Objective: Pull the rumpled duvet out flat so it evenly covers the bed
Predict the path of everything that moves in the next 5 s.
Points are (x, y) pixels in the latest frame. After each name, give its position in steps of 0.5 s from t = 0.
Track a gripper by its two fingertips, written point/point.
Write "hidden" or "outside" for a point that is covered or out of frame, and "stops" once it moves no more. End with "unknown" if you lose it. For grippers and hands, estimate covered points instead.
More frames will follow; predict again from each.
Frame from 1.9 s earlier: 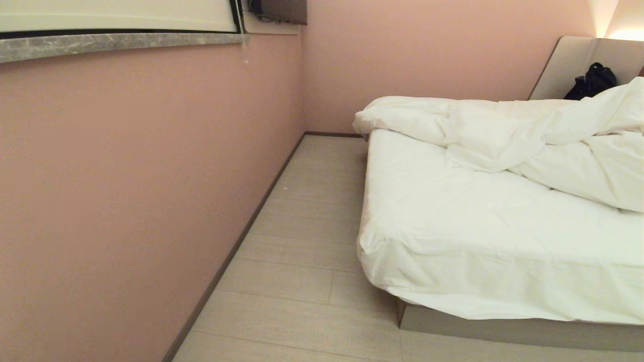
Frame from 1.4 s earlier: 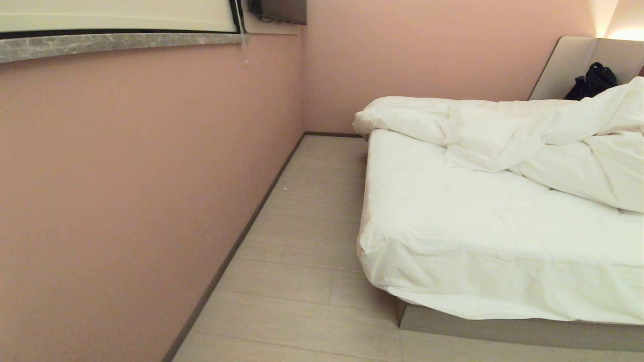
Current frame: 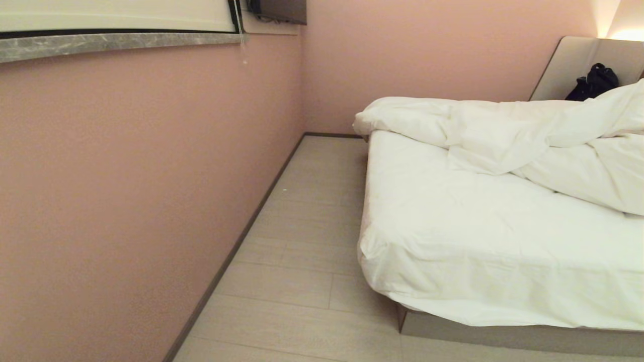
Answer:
white duvet: (539, 142) (541, 148) (542, 154) (543, 159) (543, 158) (543, 158) (540, 158) (532, 160) (524, 162) (514, 164) (493, 165)

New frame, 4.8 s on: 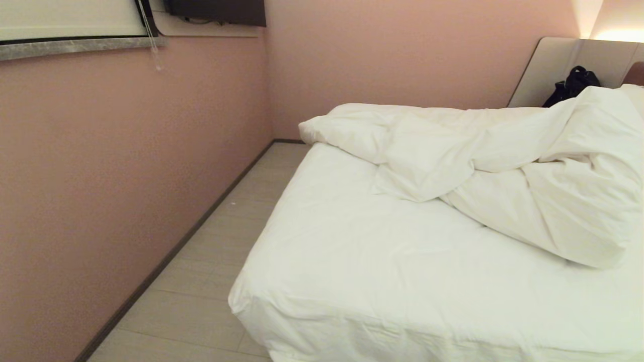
white duvet: (506, 165) (478, 165) (458, 166) (441, 166) (417, 167) (388, 167) (362, 167) (356, 168) stops

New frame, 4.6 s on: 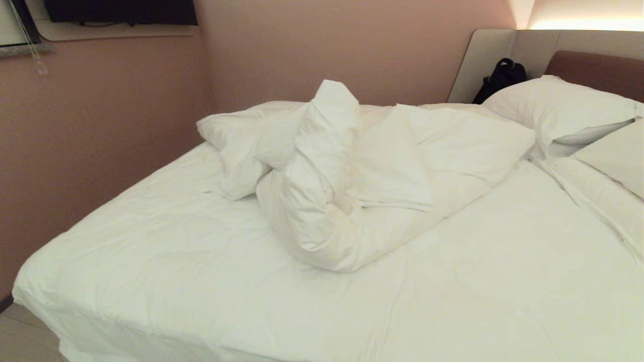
white duvet: (356, 168) (356, 166) (356, 165) (346, 166) (336, 166) stops

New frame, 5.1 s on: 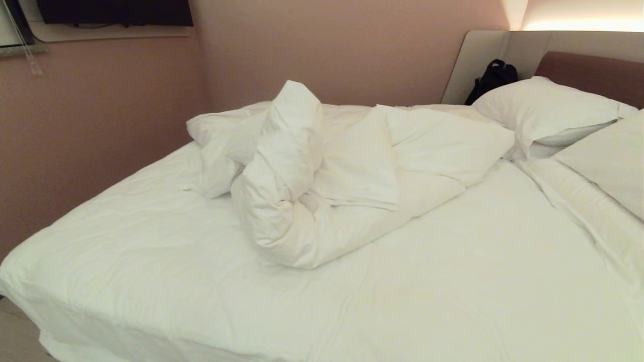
robot's left gripper: outside outside (68, 336)/(70, 337) (134, 255)/(136, 255) (189, 219)/(190, 219) (222, 191)/(223, 191) (247, 179)/(248, 179) (259, 182)/(260, 182) (261, 182)/(272, 183) (261, 184)/(295, 188) (260, 180)/(302, 185)

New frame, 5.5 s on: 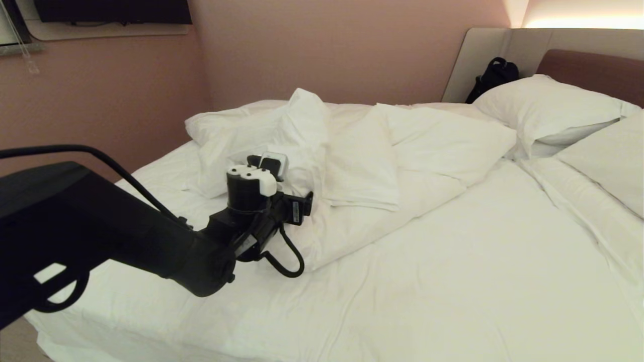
white duvet: (337, 167) (337, 167) (337, 167) (335, 168) (332, 171) (329, 173) stops
robot's left gripper: (261, 185)/(305, 192) (271, 186)/(295, 190) (281, 188)/(283, 188) (272, 191)/(274, 192) (250, 214)/(253, 214) (234, 235)/(237, 235) (211, 243)/(214, 243) (213, 250)/(216, 250) (198, 242)/(230, 239) (180, 215)/(234, 210) (211, 189)/(240, 187)

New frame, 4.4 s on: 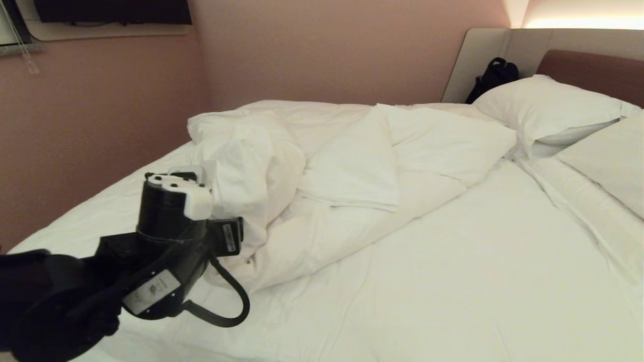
robot's left gripper: (183, 223)/(233, 218) (201, 191)/(238, 188) (235, 179)/(237, 178) (242, 184)/(244, 184) (239, 183)/(240, 183) (212, 186)/(213, 186) (220, 206)/(221, 206) (220, 210)/(222, 210) (220, 209)/(222, 209) (221, 210)/(223, 210) (237, 201)/(239, 201)

